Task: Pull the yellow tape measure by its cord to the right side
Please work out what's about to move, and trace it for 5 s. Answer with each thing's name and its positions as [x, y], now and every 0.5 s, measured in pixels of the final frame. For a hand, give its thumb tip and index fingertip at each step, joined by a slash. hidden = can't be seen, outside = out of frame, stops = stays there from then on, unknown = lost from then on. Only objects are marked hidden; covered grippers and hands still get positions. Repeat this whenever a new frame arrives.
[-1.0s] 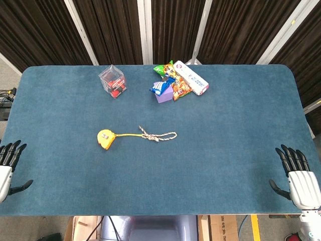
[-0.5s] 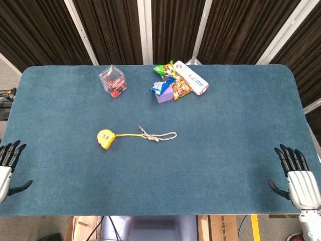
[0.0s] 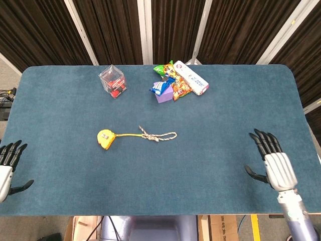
yellow tape measure with cord: [106, 139] [106, 139] [106, 139] [106, 139] [106, 139] [106, 139] [106, 139] [106, 139] [108, 139] [128, 140] [166, 139]
right robot hand: [245, 166]/[250, 134] [197, 149]/[193, 127] [177, 143]/[175, 131] [173, 141]/[172, 133] [171, 143]/[171, 135] [170, 141]/[170, 136] [170, 141]/[170, 137] [170, 141]/[170, 137] [176, 138]/[176, 134] [197, 135]/[197, 131] [235, 125]/[235, 121]

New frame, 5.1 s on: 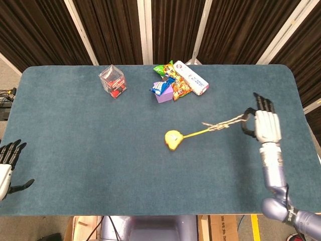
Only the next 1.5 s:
yellow tape measure with cord: [174, 139] [220, 136] [237, 134] [237, 134]
right robot hand: [242, 123]/[243, 119] [290, 115]/[291, 111] [301, 115]/[304, 111] [281, 132]/[299, 103]

